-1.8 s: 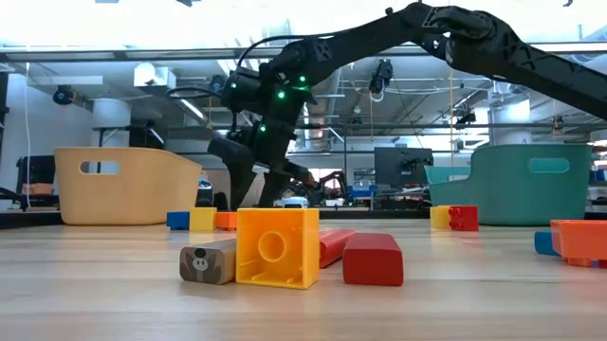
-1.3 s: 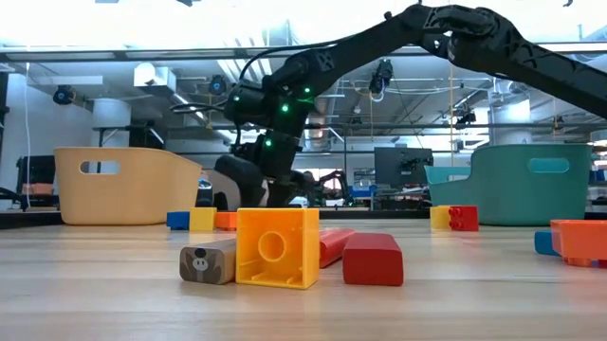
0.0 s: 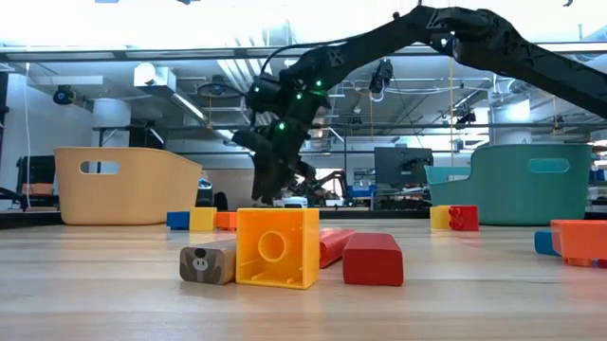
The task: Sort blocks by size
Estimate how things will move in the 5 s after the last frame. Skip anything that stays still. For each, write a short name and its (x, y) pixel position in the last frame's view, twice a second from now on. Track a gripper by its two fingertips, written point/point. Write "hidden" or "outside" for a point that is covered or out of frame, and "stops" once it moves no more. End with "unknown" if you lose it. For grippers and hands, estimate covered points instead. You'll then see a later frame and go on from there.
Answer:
small green block: hidden hidden hidden hidden (350, 150) (425, 123) hidden hidden hidden hidden hidden
right gripper: (254, 200)/(265, 203) (232, 214)/(257, 216) (236, 225)/(253, 224) (244, 224)/(257, 224) (341, 158)/(353, 154) (407, 120)/(421, 119) (385, 90)/(403, 98) (371, 73)/(386, 86) (369, 74)/(376, 83) (370, 83)/(373, 88) (370, 83)/(373, 87)

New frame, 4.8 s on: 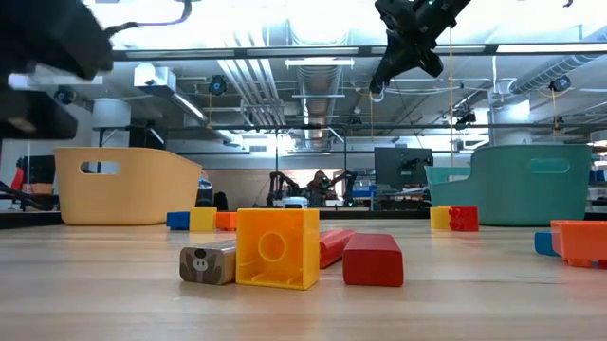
long flat green block: hidden hidden (63, 243) (64, 243) (66, 243) (72, 180) (149, 95) hidden hidden hidden hidden
left gripper: outside outside (57, 205)/(75, 206) (73, 207)/(103, 204) (50, 257)/(92, 246) (78, 184)/(99, 180) (149, 96)/(167, 99) (167, 103)/(187, 102) (194, 87)/(210, 77) (200, 83)/(214, 73) (207, 79)/(218, 69)
right gripper: (370, 83)/(373, 88) (370, 82)/(373, 86) (370, 81)/(373, 85) (370, 84)/(373, 88) (370, 90)/(377, 95) (370, 90)/(377, 95) (362, 76)/(369, 81) (358, 82)/(364, 88) (370, 101)/(373, 120) (406, 148)/(422, 158) (441, 194)/(472, 195)

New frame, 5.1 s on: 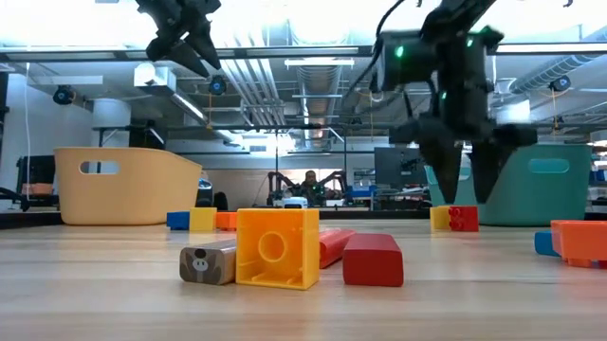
red studded brick: (464, 218) (455, 219) (429, 138) (470, 135) hidden hidden hidden hidden hidden hidden hidden
left gripper: (208, 78)/(219, 68) (208, 78)/(219, 68) (209, 78)/(220, 68) (207, 70)/(220, 57) (194, 61)/(209, 41) outside outside outside outside outside outside
right gripper: (449, 204)/(482, 203) (441, 231)/(465, 225) (420, 148)/(435, 145) (458, 143)/(474, 139) (434, 128)/(456, 128) (418, 117)/(437, 119) (409, 115)/(429, 119) (405, 114)/(425, 119) stops

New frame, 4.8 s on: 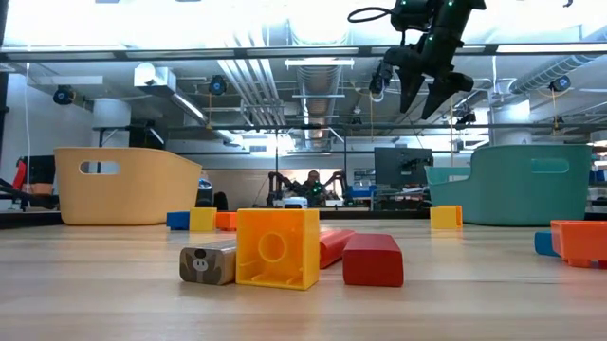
right gripper: (402, 113)/(423, 119) (401, 113)/(422, 119) (401, 113)/(422, 119) (401, 112)/(422, 119) (400, 112)/(421, 119) (392, 102)/(410, 113) (380, 86)/(395, 102) outside outside outside outside

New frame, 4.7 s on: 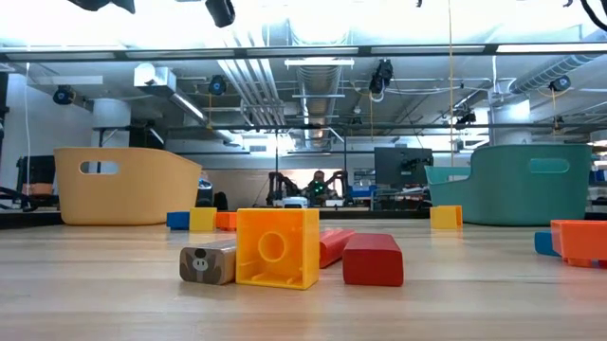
left gripper: outside outside outside (253, 28)/(250, 3) (240, 62)/(244, 33) (215, 108)/(229, 83) (199, 133)/(218, 117) (183, 158)/(207, 150) (175, 182)/(202, 179) (173, 205)/(199, 203) (172, 217)/(196, 216)
right gripper: outside outside outside (448, 145)/(466, 134) (430, 145)/(457, 139) (394, 123)/(423, 125) (391, 122)/(417, 124) (389, 121)/(411, 123) (388, 120)/(407, 122) stops

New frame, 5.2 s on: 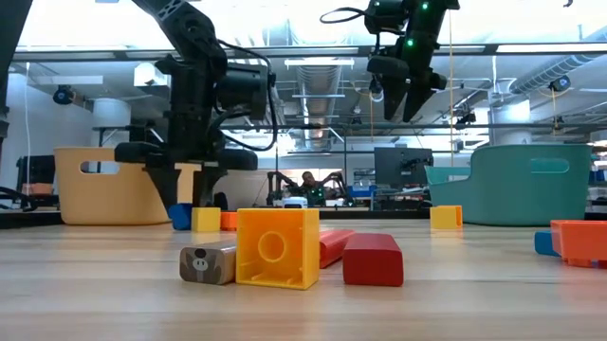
blue studded brick: (183, 216) (182, 209) (194, 114) (157, 117) hidden hidden hidden hidden hidden hidden hidden
yellow cube: (443, 217) (443, 217) (443, 217) (443, 217) (443, 217) (443, 217) (443, 217) (443, 217) (445, 205) (450, 176) (455, 146)
left gripper: (174, 219)/(196, 218) (176, 210)/(194, 212) (182, 112)/(199, 114) (149, 117)/(160, 117) (151, 123)/(162, 123) (183, 93)/(193, 90) (208, 68)/(218, 61) (215, 65)/(224, 58) (222, 68)/(231, 62) (226, 56)/(234, 48) (229, 44)/(238, 35)
right gripper: (388, 120)/(405, 122) (385, 119)/(403, 121) (383, 118)/(402, 121) (368, 113)/(391, 121) (363, 107)/(386, 118) (395, 118)/(410, 120) (437, 156)/(447, 151) (447, 200)/(455, 197) (449, 205)/(451, 199) (449, 178)/(456, 172) (449, 152)/(461, 144)

